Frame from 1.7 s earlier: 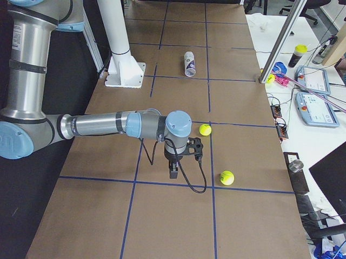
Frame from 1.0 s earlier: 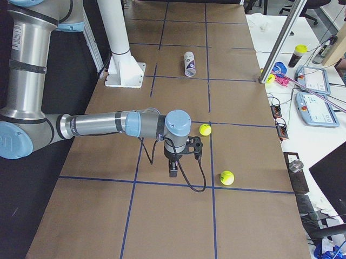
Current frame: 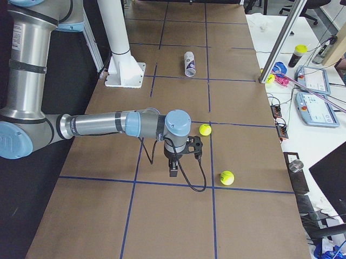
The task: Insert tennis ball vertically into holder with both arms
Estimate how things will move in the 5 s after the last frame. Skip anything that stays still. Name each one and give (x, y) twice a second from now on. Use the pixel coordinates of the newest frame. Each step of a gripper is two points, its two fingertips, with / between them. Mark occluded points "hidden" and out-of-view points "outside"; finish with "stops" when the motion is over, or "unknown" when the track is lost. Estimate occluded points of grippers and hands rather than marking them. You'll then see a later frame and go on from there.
robot's left gripper: (193, 2)/(190, 5) (200, 13)/(194, 16) (198, 31)/(188, 33) (193, 48)/(182, 51) (197, 55)/(185, 57) (195, 59)/(184, 61) (196, 62)/(184, 64) (195, 65)/(183, 68) (195, 67)/(184, 69) (196, 69)/(185, 72) (196, 70)/(188, 72)
robot's right gripper: (171, 155)/(172, 173) (172, 154)/(173, 173) (175, 152)/(176, 171) stops

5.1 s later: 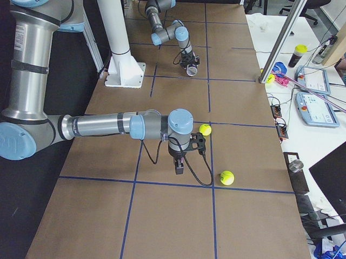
white tennis ball can: (191, 65) (193, 62) (196, 60) (198, 57) (195, 60) (191, 63) stops
robot's left gripper: (196, 69)/(188, 71) (201, 64)/(192, 68) (208, 57)/(200, 61) (207, 51)/(199, 55) (202, 53)/(195, 56) (199, 56)/(191, 59) (195, 57)/(187, 60) stops
robot's right gripper: (175, 153)/(178, 171) (177, 149)/(181, 167) (186, 138)/(192, 154) (195, 125)/(202, 140) (201, 122)/(208, 136) (207, 118)/(213, 132) (212, 116)/(218, 129) (211, 114)/(216, 127) (209, 118)/(215, 130) (206, 120)/(212, 132) (202, 124)/(208, 135)

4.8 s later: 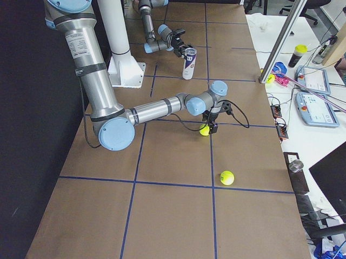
yellow tennis ball: (205, 129) (207, 121) (209, 113) (210, 100) (208, 77) (201, 65) (193, 53) hidden hidden hidden hidden
robot's right gripper: (203, 122)/(209, 134) (202, 126)/(208, 136) (204, 124)/(208, 131) (208, 97)/(211, 104) (207, 64)/(207, 73) (196, 47)/(196, 56) (190, 44)/(190, 52) (189, 42)/(189, 53) (193, 47)/(193, 59) (208, 79)/(211, 91) (225, 123)/(230, 136)

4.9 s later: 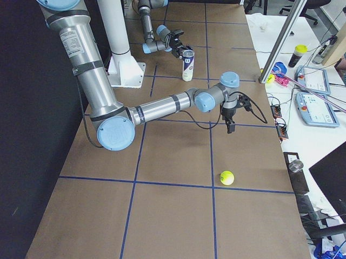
yellow tennis ball: (227, 178) (227, 178) (227, 178) (227, 178) (227, 177) (228, 177) (218, 140) (206, 99) (195, 58) (192, 48) (191, 46)
robot's right gripper: (224, 118)/(229, 131) (226, 152)/(232, 166) (225, 166)/(232, 179) (223, 168)/(231, 181) (223, 171)/(230, 183) (224, 174)/(231, 184) (227, 137)/(232, 146) (211, 83)/(212, 92) (195, 50)/(194, 59) (192, 43)/(191, 52) (193, 43)/(191, 52)

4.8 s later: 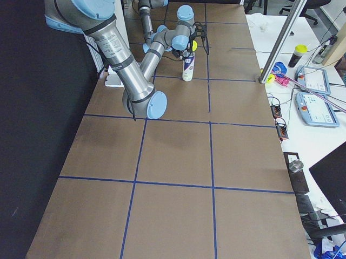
robot's left gripper: (194, 57)/(186, 60) (194, 56)/(186, 60) (195, 56)/(186, 60) (195, 52)/(185, 55) (198, 42)/(188, 45) (205, 37)/(197, 41) (214, 34)/(207, 39) (219, 24)/(215, 29) (220, 8)/(218, 13) outside/(213, 4) outside
robot's right gripper: (192, 43)/(191, 51) (193, 41)/(191, 54) (193, 41)/(191, 54) (203, 47)/(201, 60) (208, 63)/(208, 76) (212, 78)/(213, 91) (214, 103)/(218, 117) (217, 128)/(221, 143) (215, 149)/(218, 166) (209, 159)/(211, 177) (204, 162)/(206, 181)

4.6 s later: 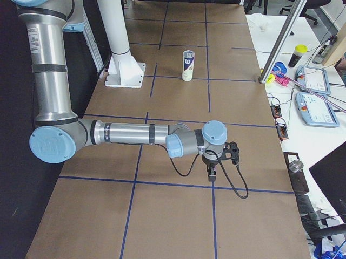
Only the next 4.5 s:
robot's left gripper: outside/(212, 2) outside outside outside stops
robot's right gripper: (208, 159)/(210, 178) (203, 163)/(205, 182) (196, 167)/(199, 186) (189, 168)/(192, 188) (190, 167)/(193, 185) (187, 160)/(190, 179) (185, 158)/(187, 177) stops

